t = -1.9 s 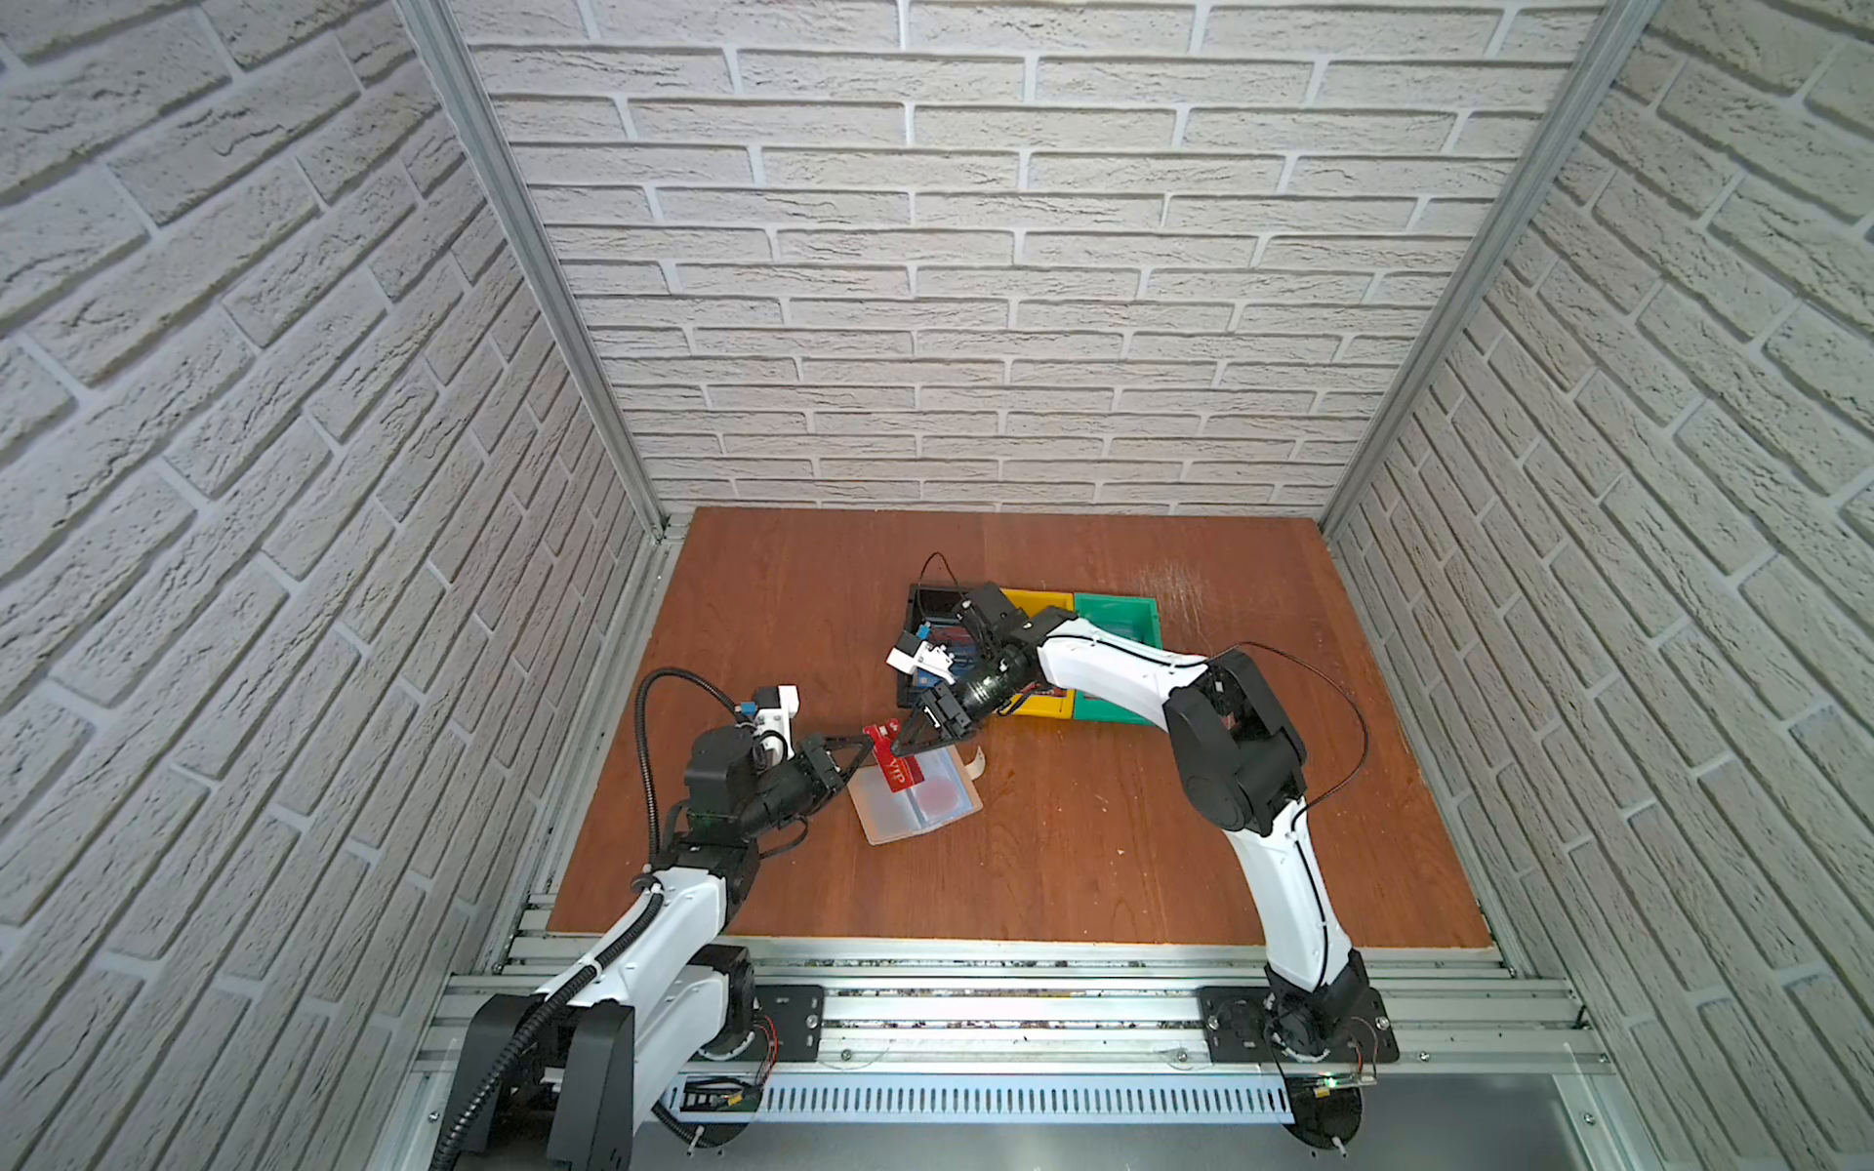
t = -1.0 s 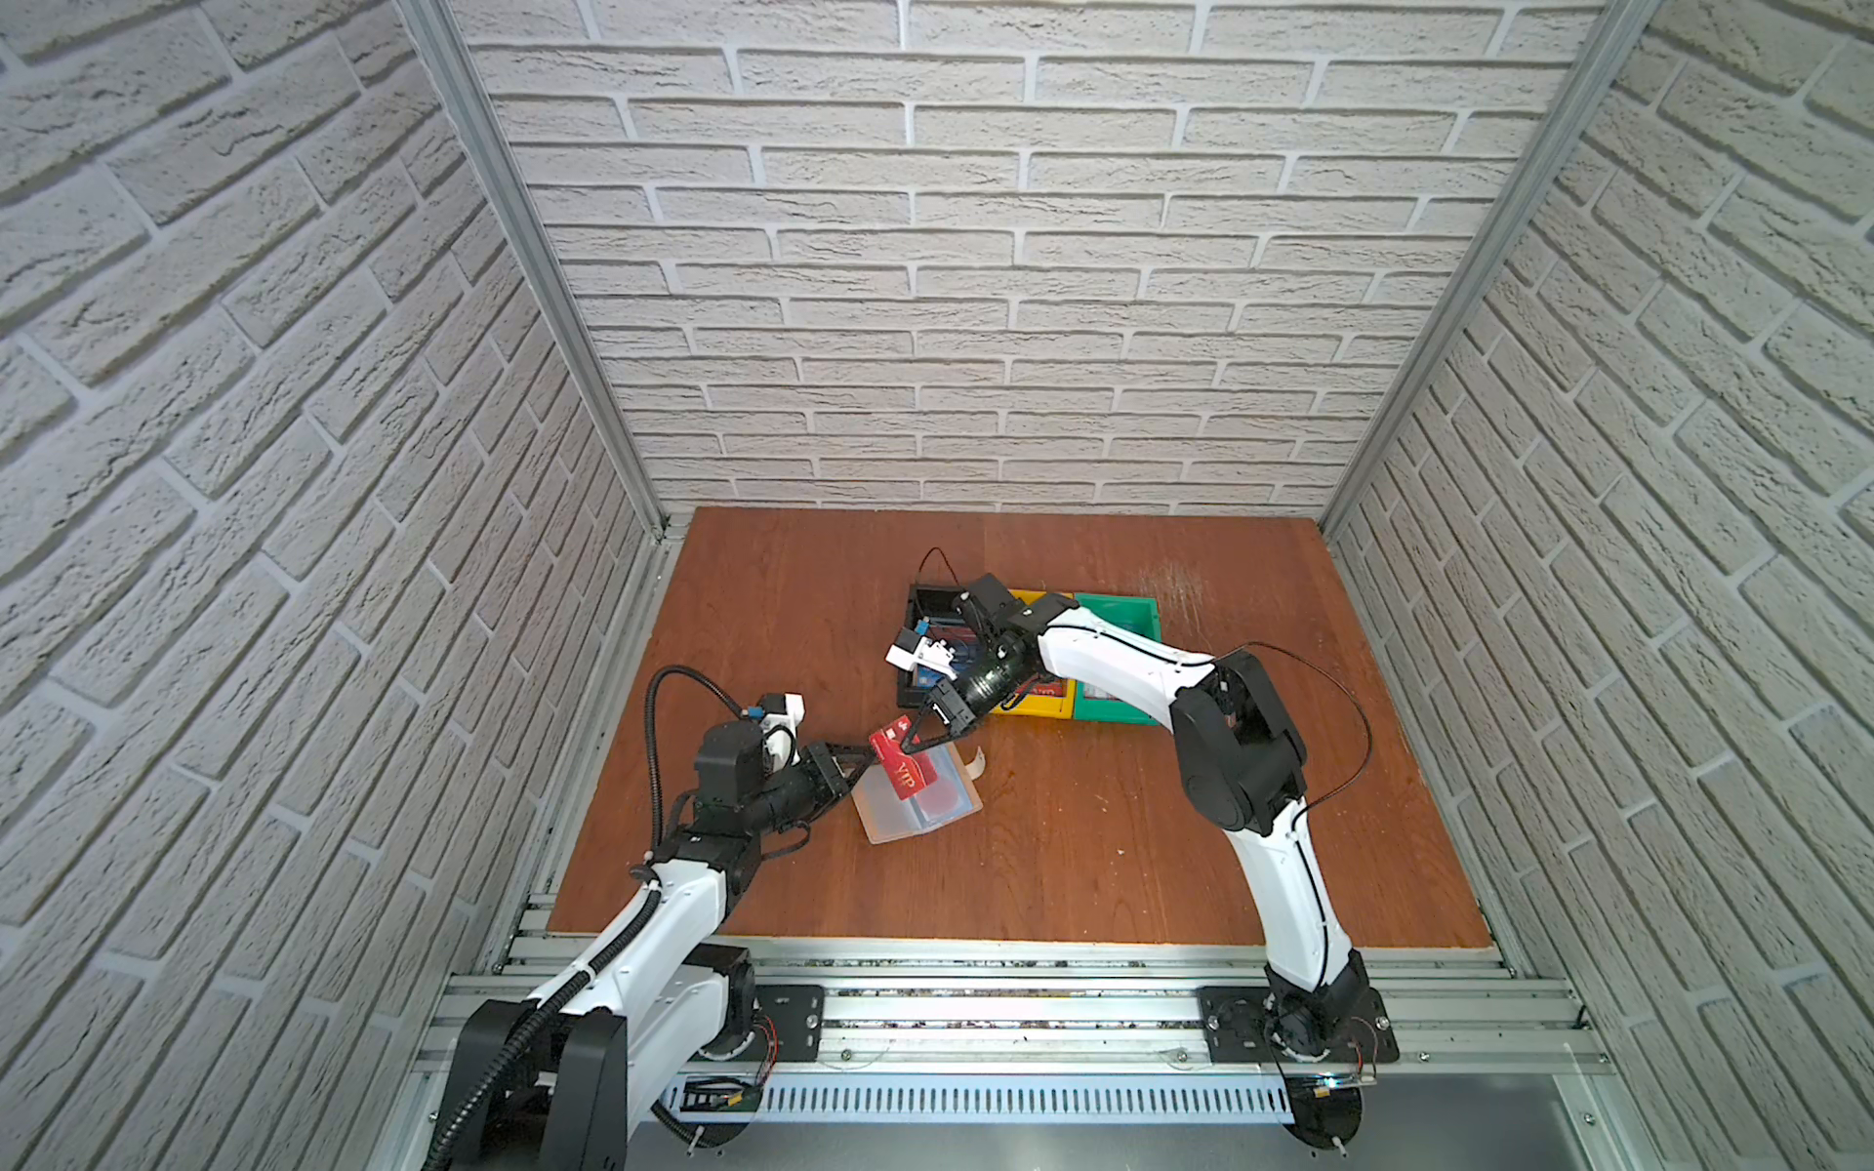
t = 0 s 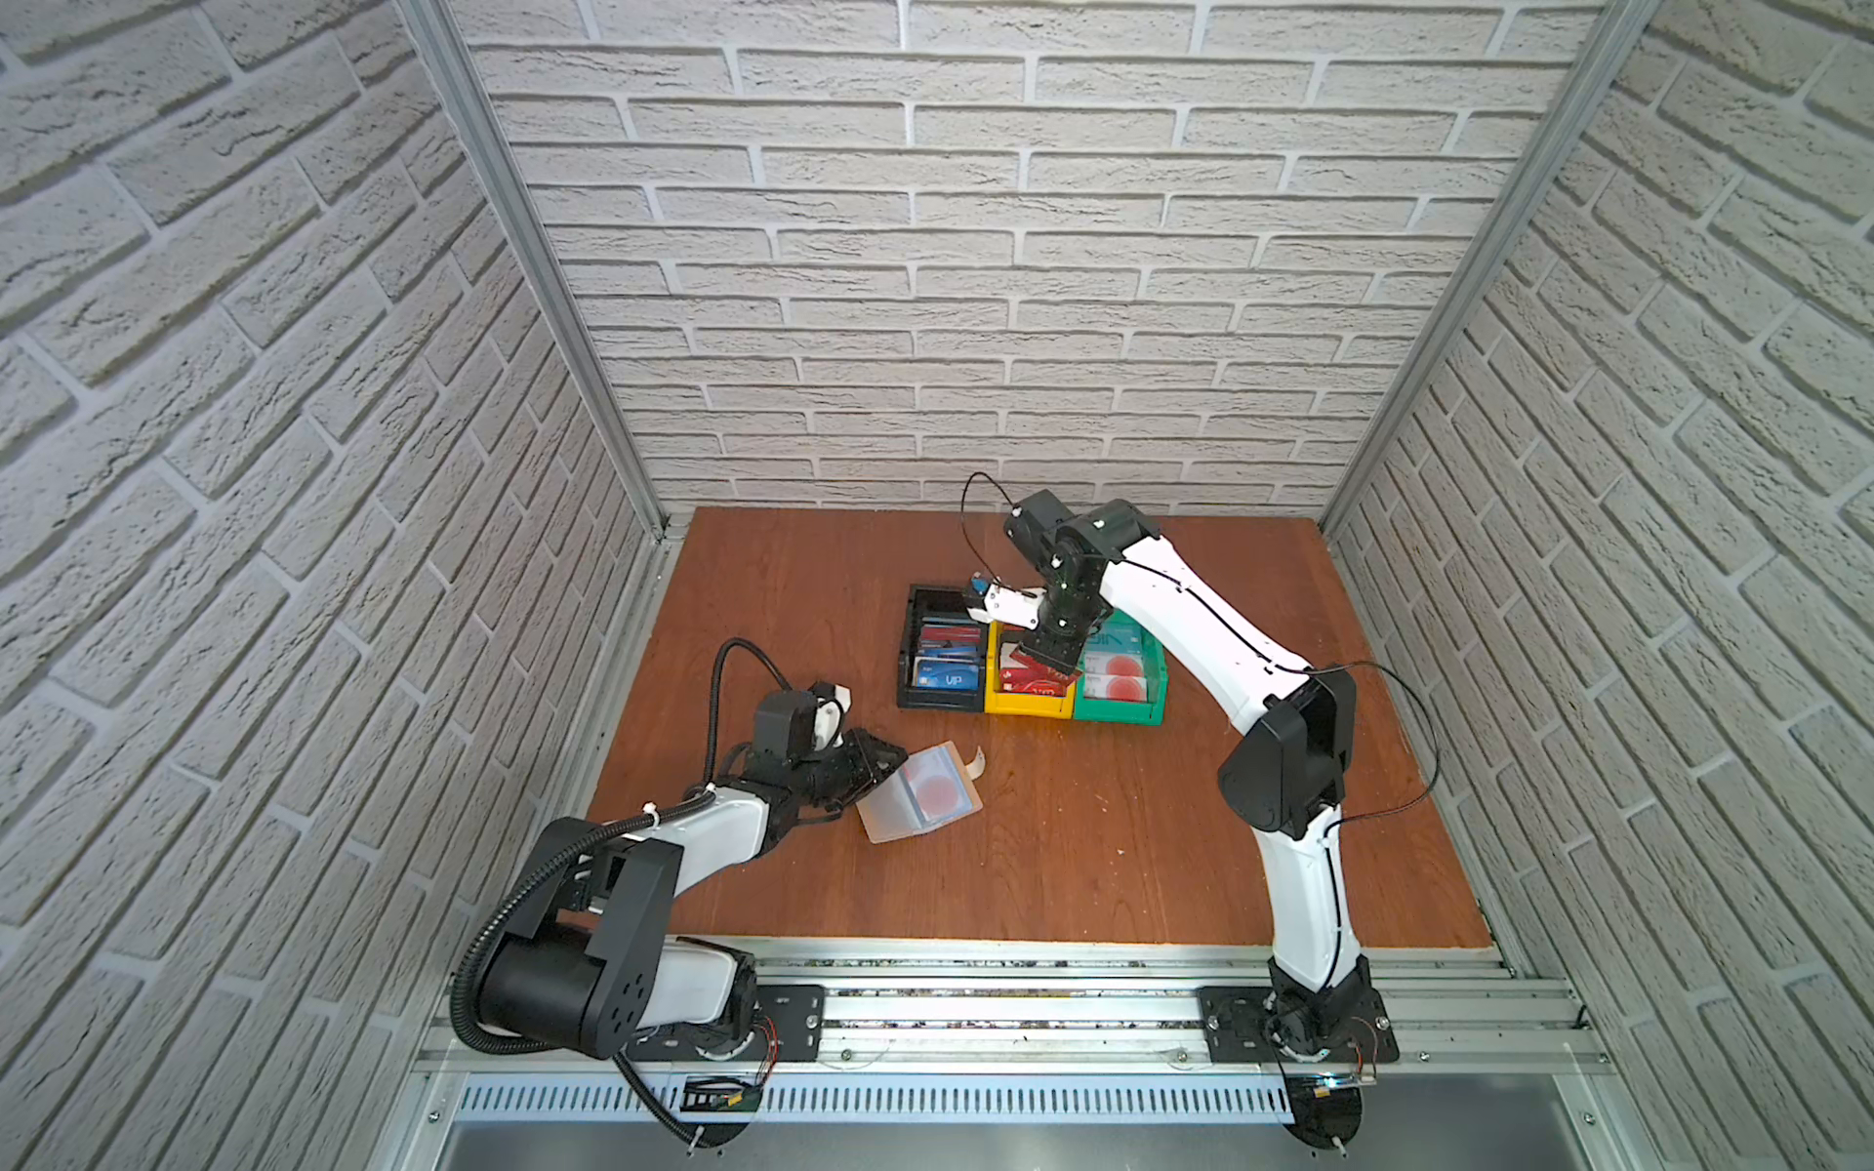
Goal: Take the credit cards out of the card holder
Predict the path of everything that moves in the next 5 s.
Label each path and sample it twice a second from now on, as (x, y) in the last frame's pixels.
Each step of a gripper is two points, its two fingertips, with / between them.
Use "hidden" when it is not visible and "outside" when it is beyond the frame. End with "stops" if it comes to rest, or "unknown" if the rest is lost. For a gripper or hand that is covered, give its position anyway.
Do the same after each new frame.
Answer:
left gripper: (905, 752)/(899, 764) (905, 752)/(899, 764) (904, 752)/(899, 764) (903, 752)/(897, 764) (901, 753)/(895, 765) (897, 758)/(891, 769) (884, 773)/(879, 782) (884, 787)/(879, 793) (887, 787)/(881, 793) (884, 787)/(879, 793) (867, 759)/(864, 767)
right gripper: (1040, 659)/(1045, 665) (1035, 664)/(1042, 668) (1030, 668)/(1039, 671) (1027, 673)/(1038, 674) (1023, 672)/(1036, 673) (1003, 675)/(1021, 681) (940, 770)/(955, 776) (949, 782)/(957, 785) (955, 782)/(963, 785) (949, 785)/(957, 787) (940, 787)/(949, 791)

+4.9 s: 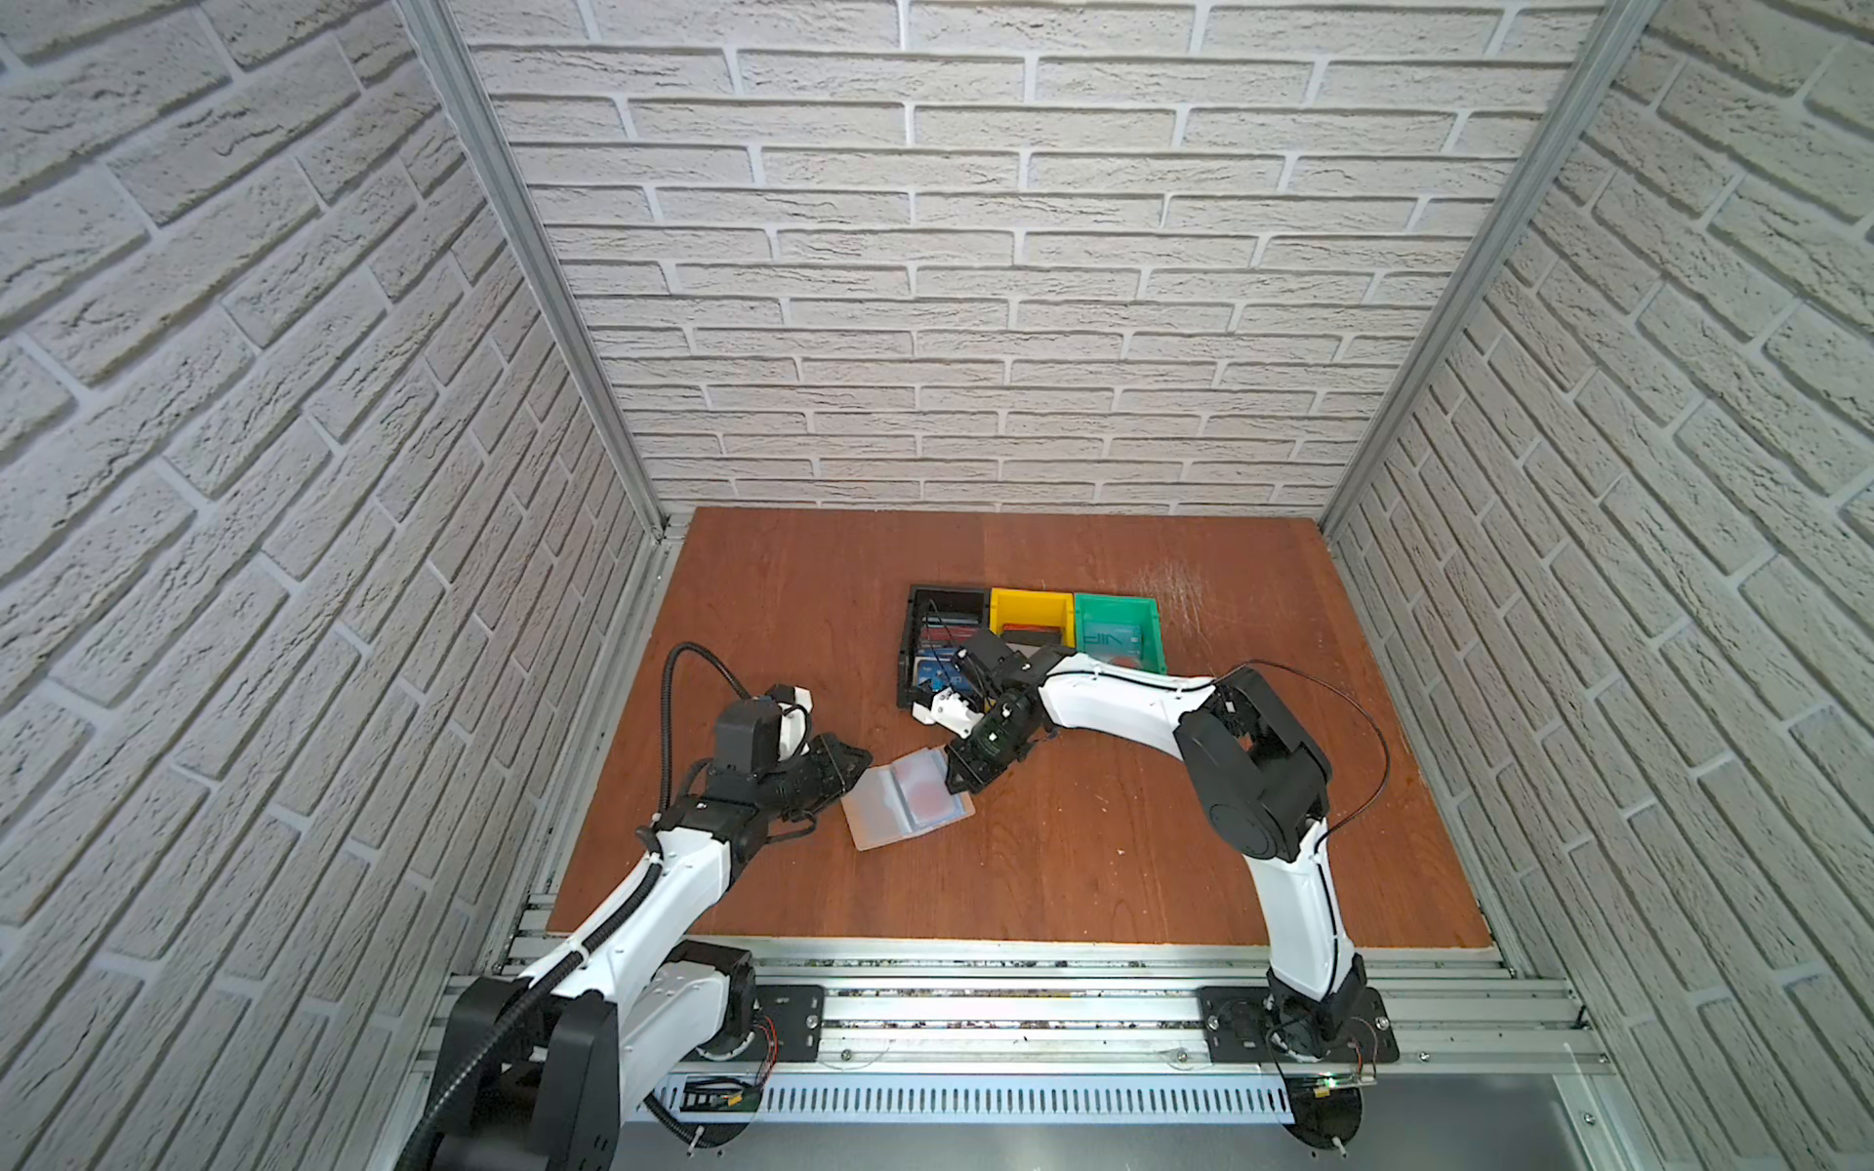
white card with red circles: (925, 785) (920, 789) (919, 793) (929, 796) (924, 792) (920, 790) (918, 790) (915, 790) (908, 793) (883, 799) (872, 768)
right gripper: (946, 787)/(955, 790) (924, 787)/(935, 793) (898, 809)/(910, 814) (907, 788)/(919, 794) (934, 777)/(943, 780) (935, 780)/(944, 783) (932, 783)/(941, 786) (931, 785)/(940, 787) (928, 785)/(937, 787) (928, 787)/(937, 790) (904, 773)/(913, 781)

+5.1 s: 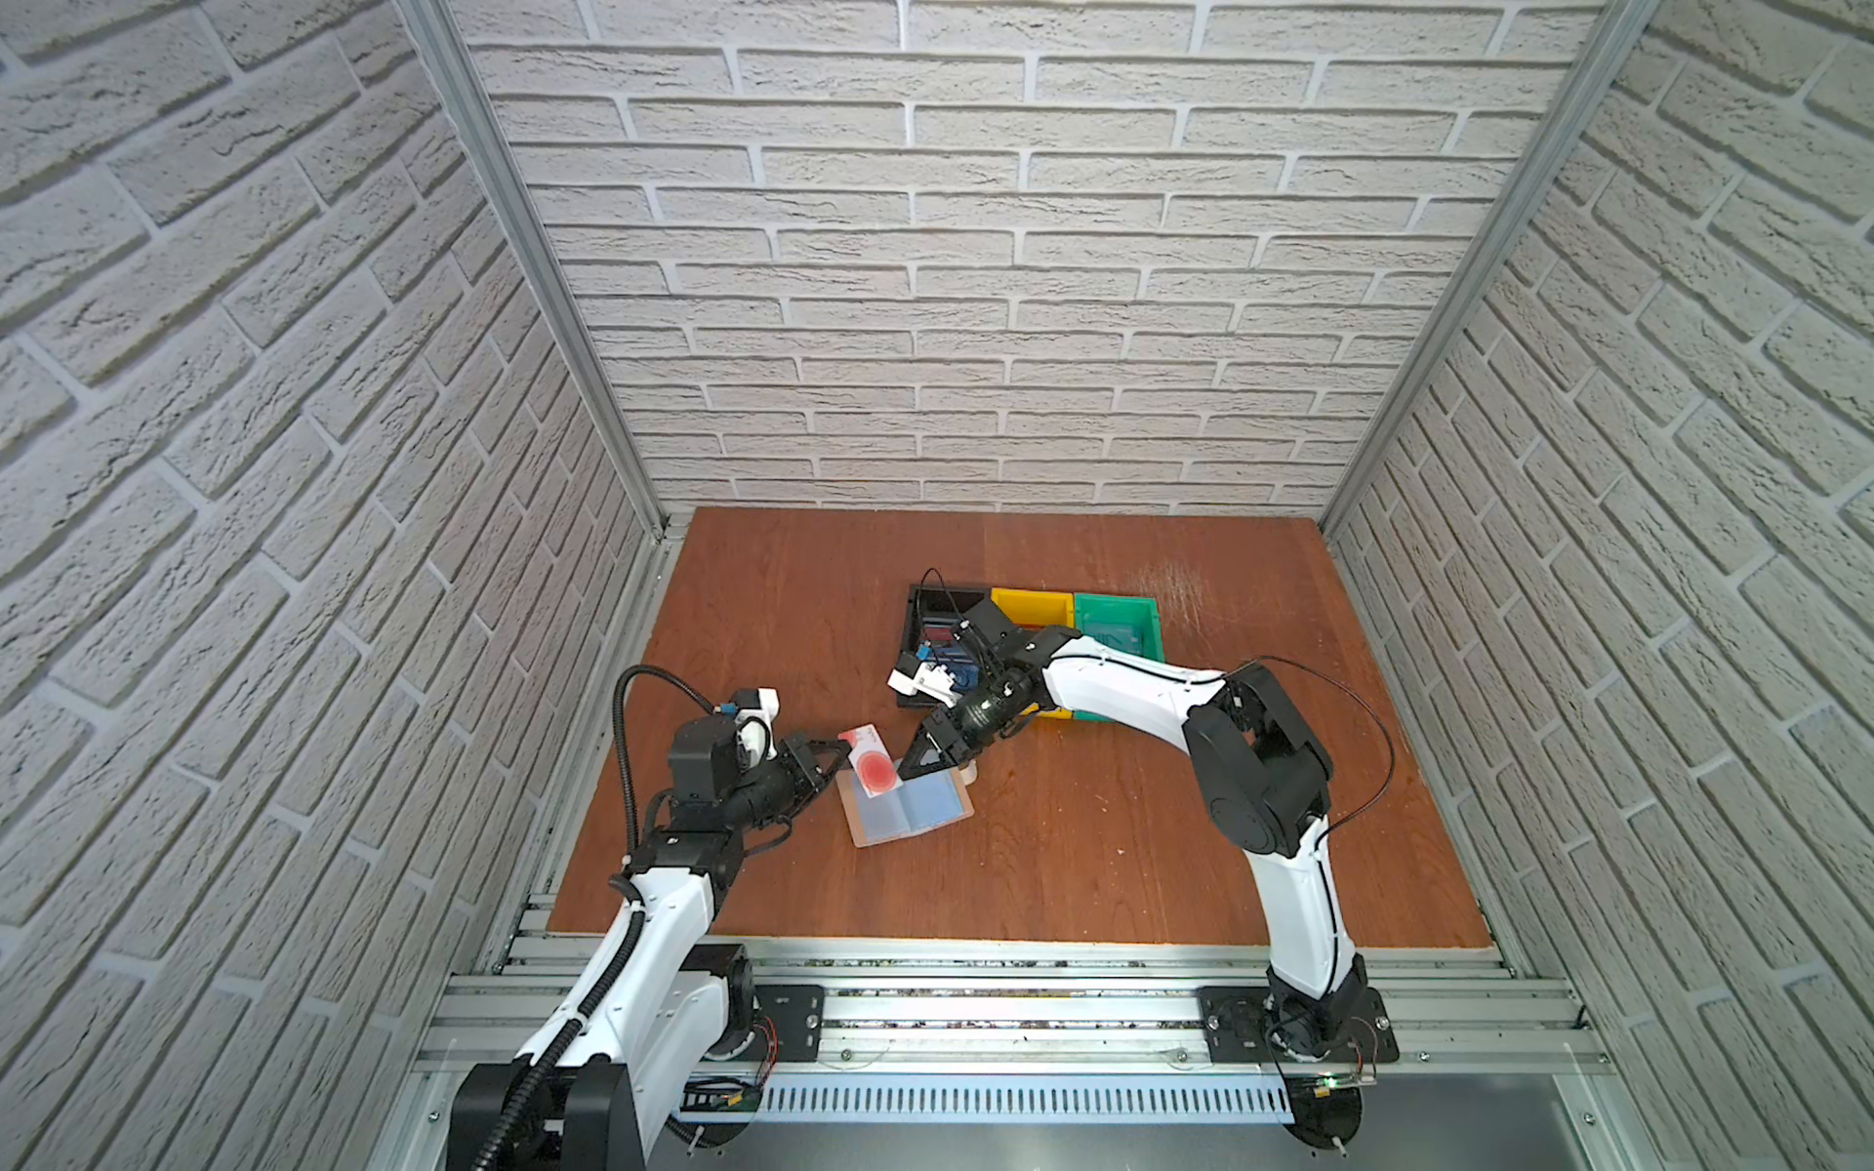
white card with red circles: (870, 761) (887, 735) (890, 732) (894, 734) (896, 737) (901, 743) (924, 746) (1006, 721) (1112, 682) (1136, 664) (1127, 663)
right gripper: (899, 770)/(908, 779) (902, 726)/(917, 744) (911, 717)/(925, 732) (907, 719)/(917, 734) (905, 725)/(908, 735) (910, 731)/(913, 740) (933, 736)/(937, 742) (1015, 711)/(1021, 717) (1119, 676)/(1125, 682) (1140, 658)/(1145, 664) (1132, 655)/(1138, 659)

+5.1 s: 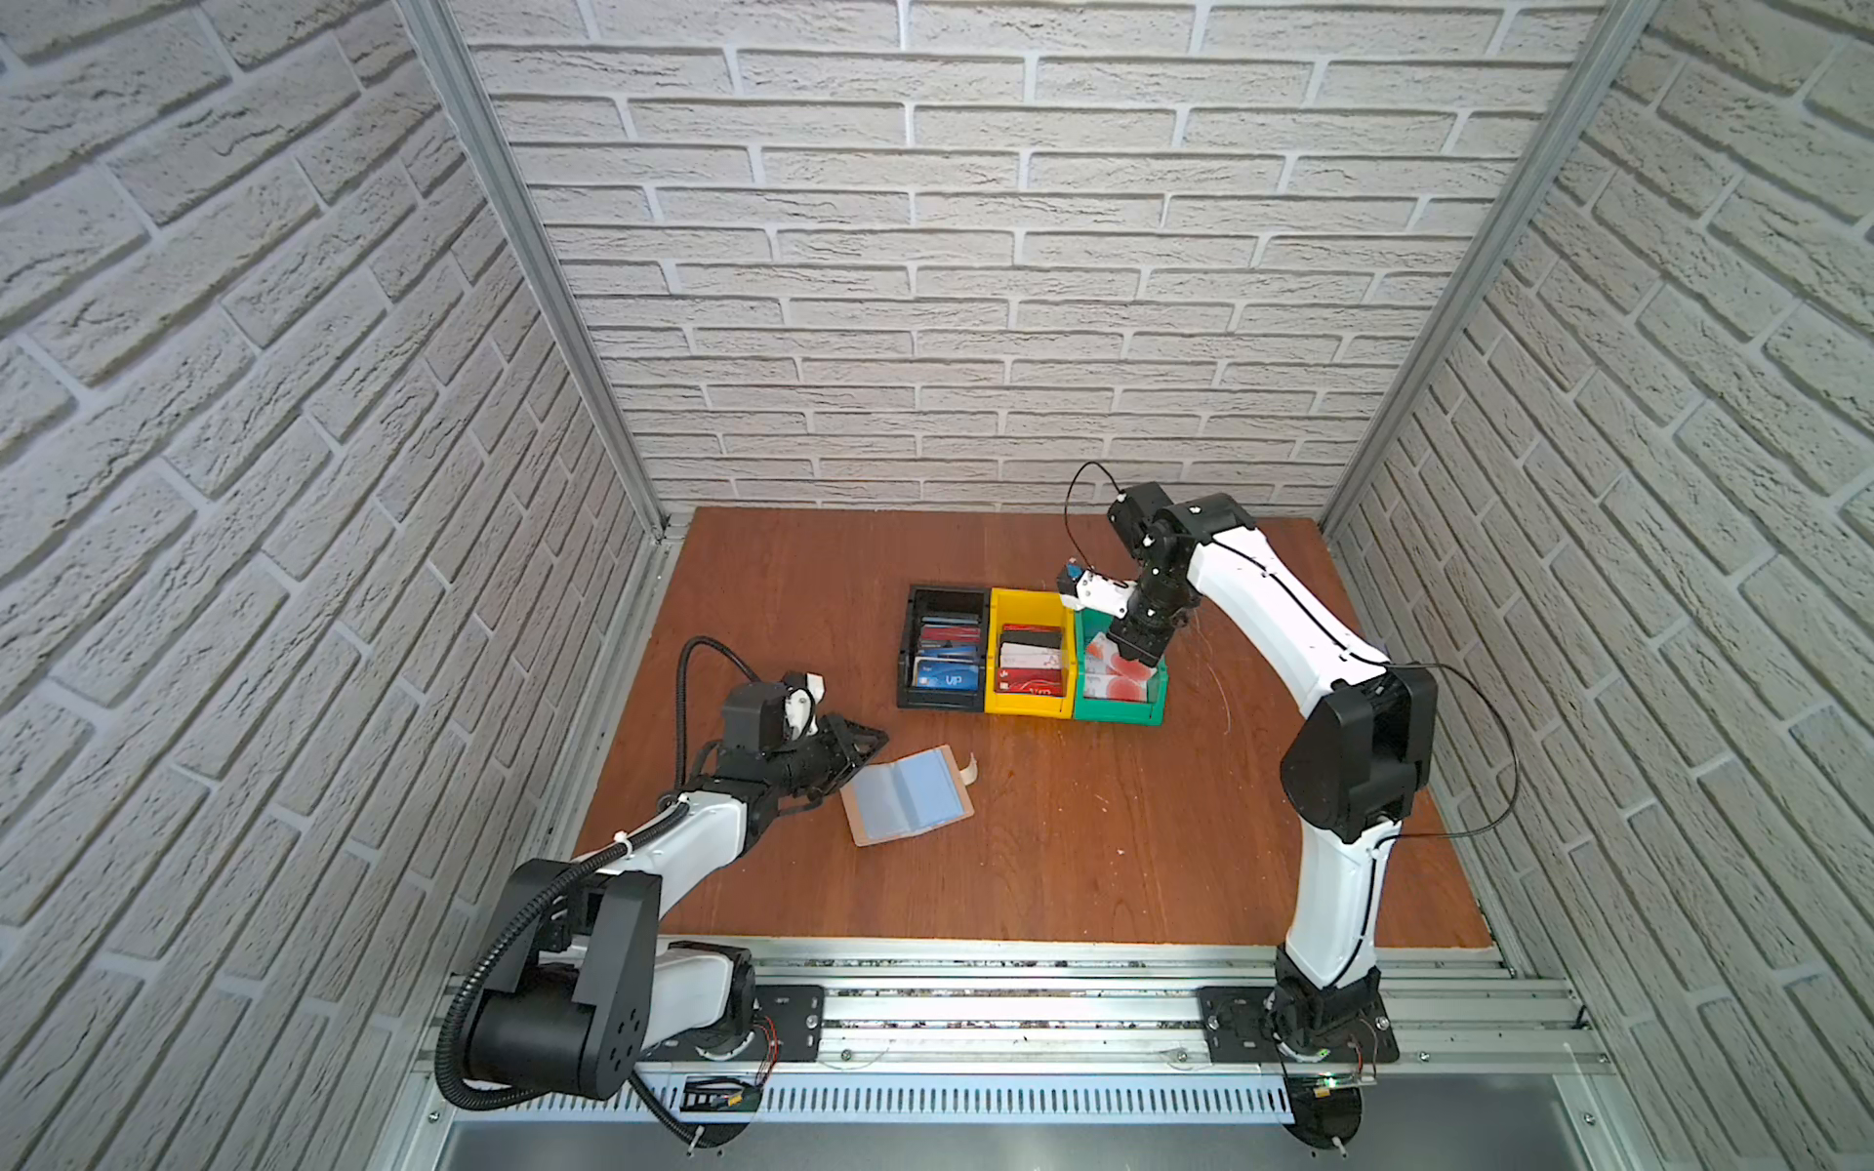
left gripper: (884, 729)/(884, 741) (884, 729)/(884, 741) (887, 729)/(887, 741) (887, 728)/(887, 739) (887, 726)/(887, 738) (882, 737)/(882, 749) (875, 764)/(871, 776) (870, 789)/(864, 800) (871, 792)/(868, 801) (875, 782)/(872, 791) (864, 712)/(864, 723)
right gripper: (1127, 656)/(1133, 659) (1121, 659)/(1127, 662) (1114, 668)/(1125, 671) (1106, 664)/(1119, 668) (1098, 656)/(1113, 662) (950, 776)/(962, 779) (935, 804)/(946, 805) (942, 791)/(951, 791) (945, 786)/(954, 786) (938, 790)/(946, 790) (993, 691)/(1007, 700)

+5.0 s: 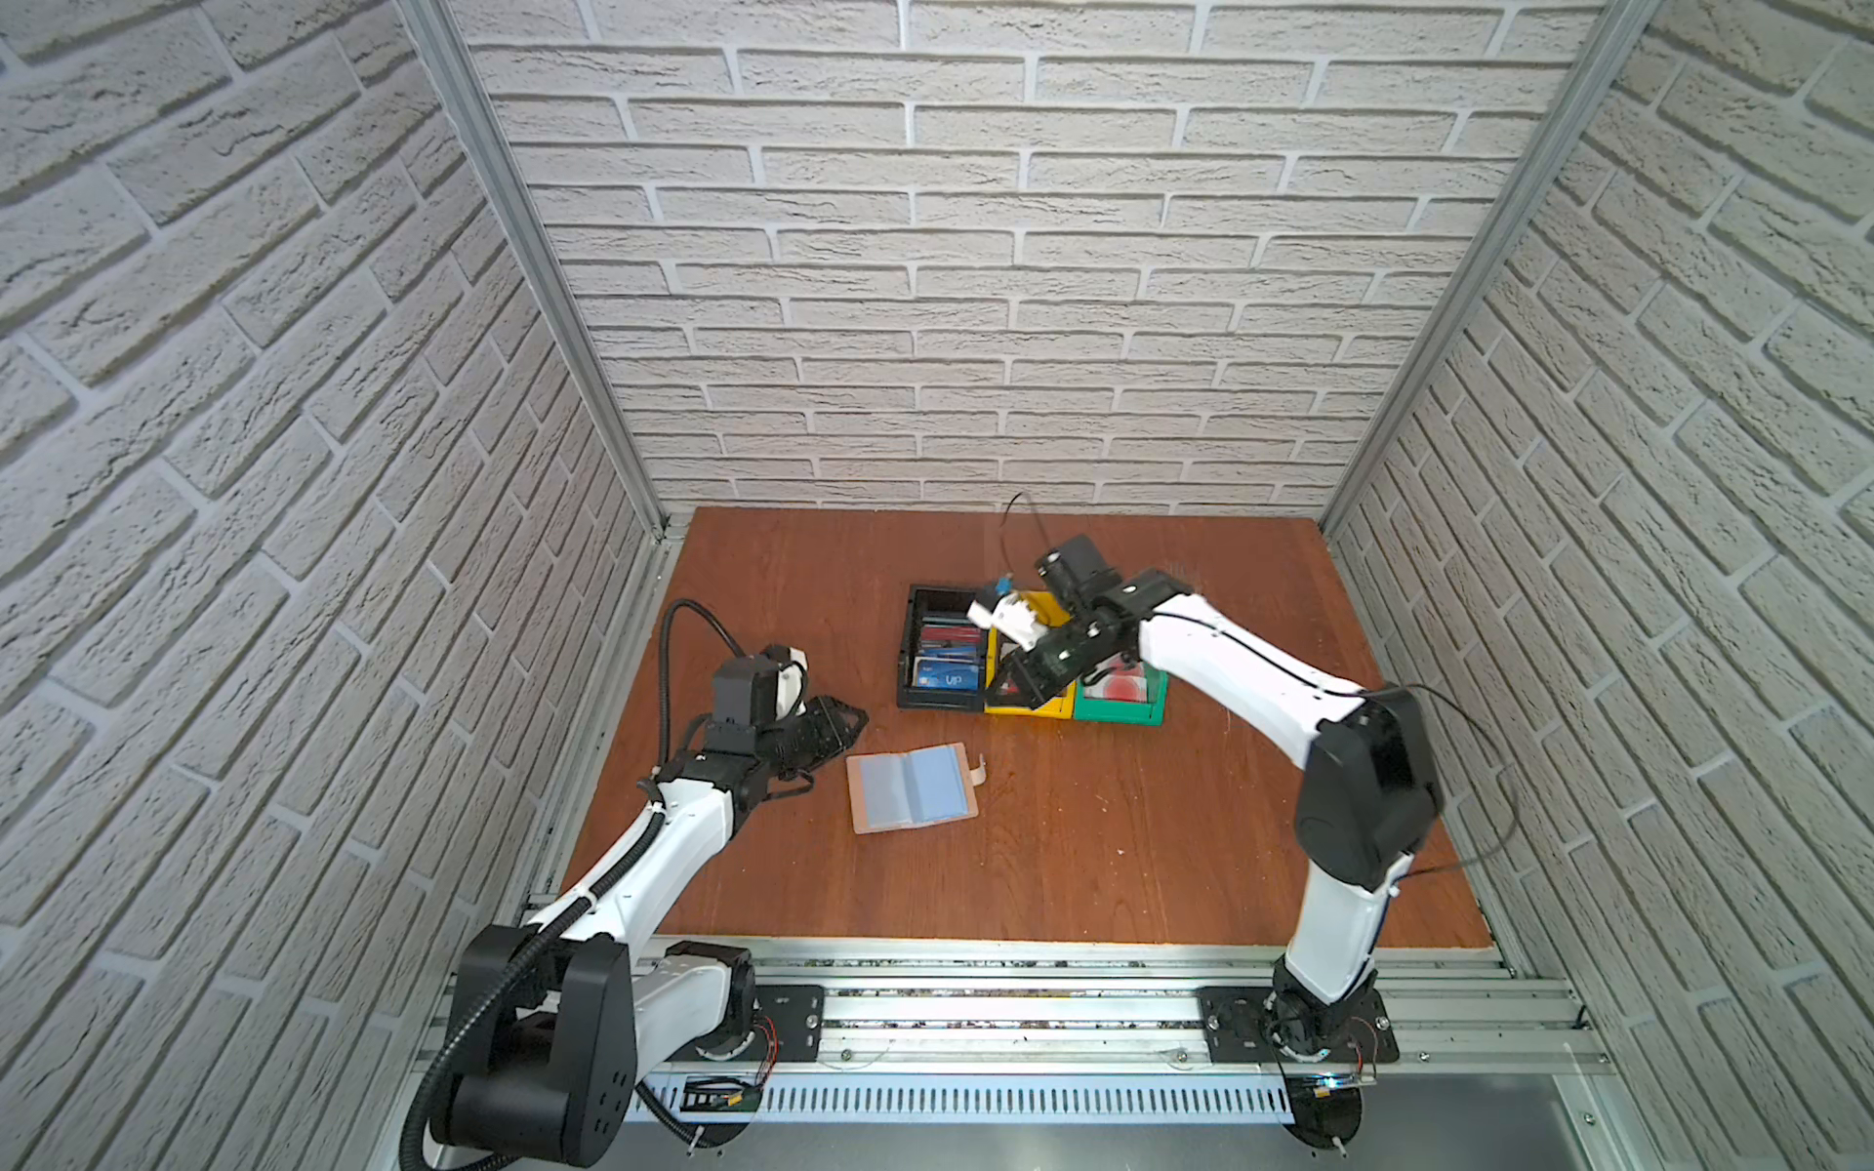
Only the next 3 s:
left gripper: (864, 711)/(864, 723) (798, 661)/(805, 688) (759, 653)/(772, 690) (745, 667)/(760, 706) (754, 680)/(767, 722) (779, 682)/(788, 726) (782, 682)/(791, 726)
right gripper: (993, 691)/(1007, 700) (1136, 643)/(1149, 676) (1188, 672)/(1198, 718) (1176, 683)/(1189, 736) stops

